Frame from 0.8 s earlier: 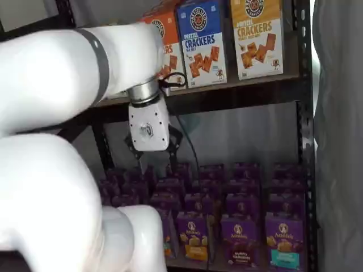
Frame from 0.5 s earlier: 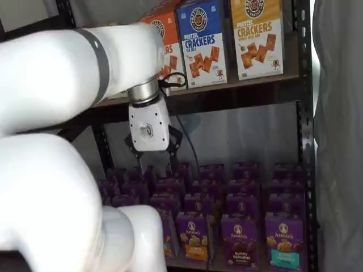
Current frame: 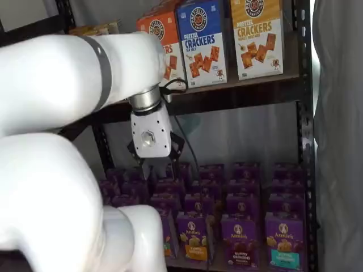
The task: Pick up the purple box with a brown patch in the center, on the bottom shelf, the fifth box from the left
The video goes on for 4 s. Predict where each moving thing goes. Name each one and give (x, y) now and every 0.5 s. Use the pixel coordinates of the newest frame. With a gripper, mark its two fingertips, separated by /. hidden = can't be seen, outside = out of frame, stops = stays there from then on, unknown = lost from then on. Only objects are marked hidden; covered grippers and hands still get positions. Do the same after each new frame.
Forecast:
gripper: (148, 174)/(176, 174) (150, 184)/(177, 184) (152, 197)/(178, 197) (156, 208)/(182, 209) (163, 217)/(188, 220) (176, 222)/(201, 223) (188, 224)/(212, 225) (197, 228)/(220, 229) (205, 225)/(228, 224)

